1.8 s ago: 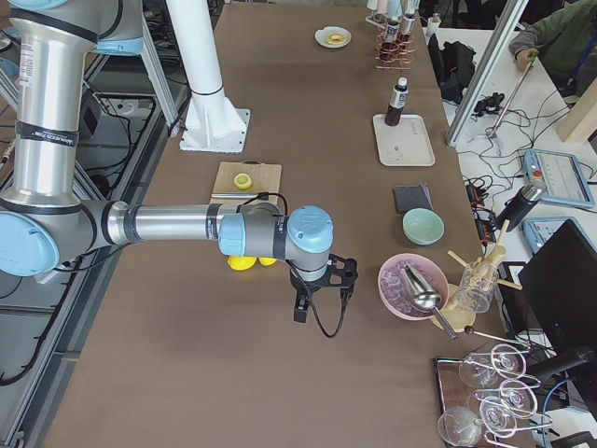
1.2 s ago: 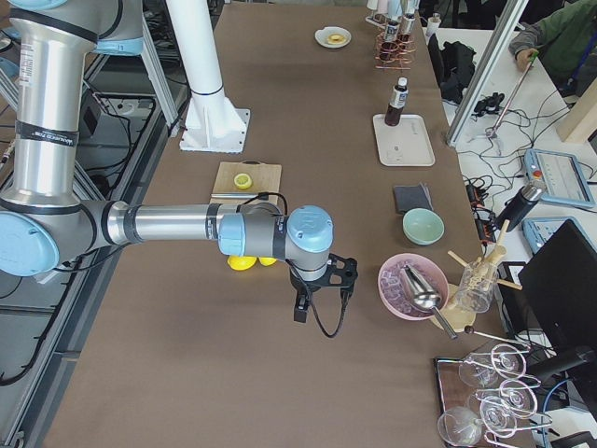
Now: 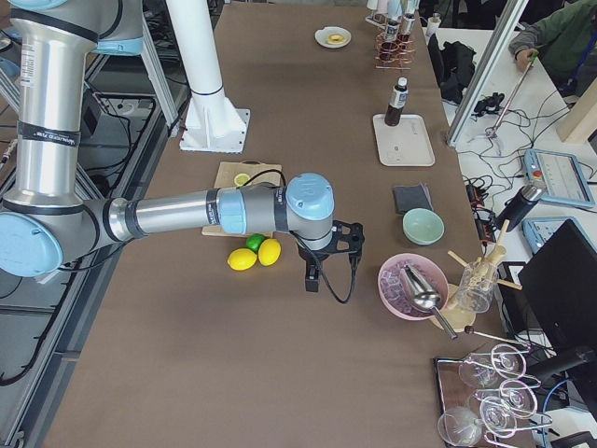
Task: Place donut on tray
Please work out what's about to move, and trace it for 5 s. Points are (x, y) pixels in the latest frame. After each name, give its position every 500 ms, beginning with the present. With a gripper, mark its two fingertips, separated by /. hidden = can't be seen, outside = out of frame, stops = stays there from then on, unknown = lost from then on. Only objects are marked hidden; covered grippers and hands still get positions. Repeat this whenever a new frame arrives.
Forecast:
robot's left gripper: outside outside/(327, 3) (334, 12)/(330, 18) (335, 19)/(331, 25) (336, 22)/(334, 27) (335, 24)/(333, 29) (337, 26)/(336, 31) (336, 29)/(335, 32) (336, 32)/(336, 33) (337, 33)/(337, 33) (342, 31)/(342, 31)
robot's right gripper: (319, 253)/(315, 285) (322, 253)/(321, 286) (320, 264)/(319, 296) stops

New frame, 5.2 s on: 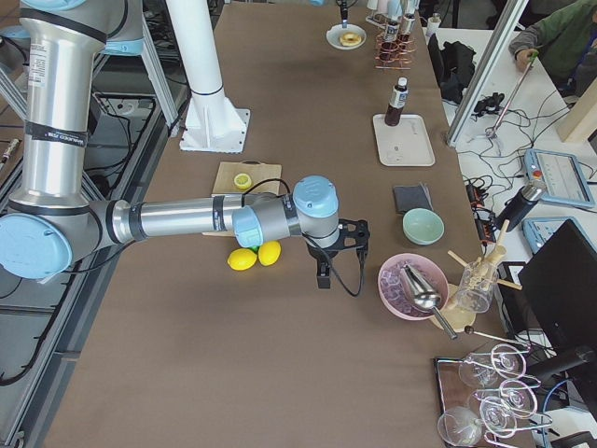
white plate: (346, 36) (343, 53) hidden hidden hidden hidden (318, 141) stops
glazed yellow donut: (350, 39) (348, 56) hidden hidden hidden hidden (324, 143) stops
robot's left gripper: (344, 30)/(344, 30) (341, 42)/(341, 42) (333, 70)/(333, 70) (313, 104)/(313, 104) (302, 123)/(302, 123) (302, 130)/(302, 130) stops
robot's right gripper: (328, 254)/(327, 285) (340, 218)/(336, 246) (342, 174)/(336, 199) (337, 146)/(330, 168) (331, 139)/(324, 161) (320, 145)/(313, 166) (310, 155)/(304, 174) (308, 159)/(305, 167) stops

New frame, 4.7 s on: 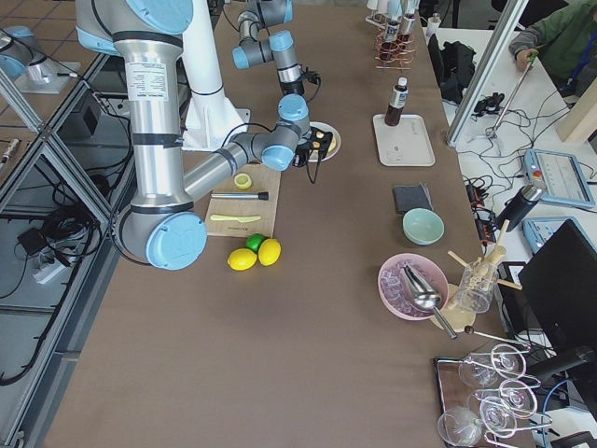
white plate: (317, 141) (317, 141) (317, 141) (319, 139) (325, 138) (354, 137) (384, 136) (400, 137) (416, 138) (414, 140) (411, 141)
glazed yellow donut: (324, 143) (324, 143) (324, 143) (326, 141) (331, 140) (361, 140) (391, 141) (407, 141) (422, 141) (420, 142) (418, 144)
robot's left gripper: (302, 129)/(302, 129) (302, 129)/(302, 129) (302, 129)/(302, 129) (299, 122)/(302, 126) (297, 103)/(300, 109) (303, 89)/(304, 95) (304, 87)/(305, 92) (305, 86)/(306, 92) (307, 85)/(308, 91) stops
robot's right gripper: (307, 160)/(305, 164) (307, 160)/(305, 163) (307, 159)/(306, 160) (307, 158)/(306, 159) (308, 156)/(308, 157) (328, 152)/(327, 152) (364, 151)/(364, 151) (388, 145)/(388, 145) (396, 148)/(396, 148) (399, 142)/(390, 152) (395, 137)/(382, 154)

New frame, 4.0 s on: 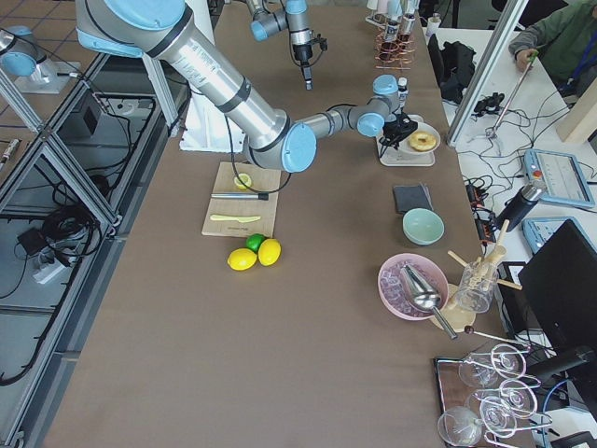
robot's left gripper: (307, 85)/(308, 91) (307, 86)/(309, 91) (309, 83)/(310, 88) (322, 57)/(321, 64) (336, 26)/(330, 33) (339, 8)/(334, 15) outside/(329, 1) outside stops
robot's right gripper: (396, 148)/(396, 148) (399, 142)/(390, 152) (395, 137)/(382, 154) (389, 170)/(379, 189) (379, 228)/(377, 252) (365, 287)/(369, 318) (343, 320)/(348, 355) (334, 326)/(337, 362) stops

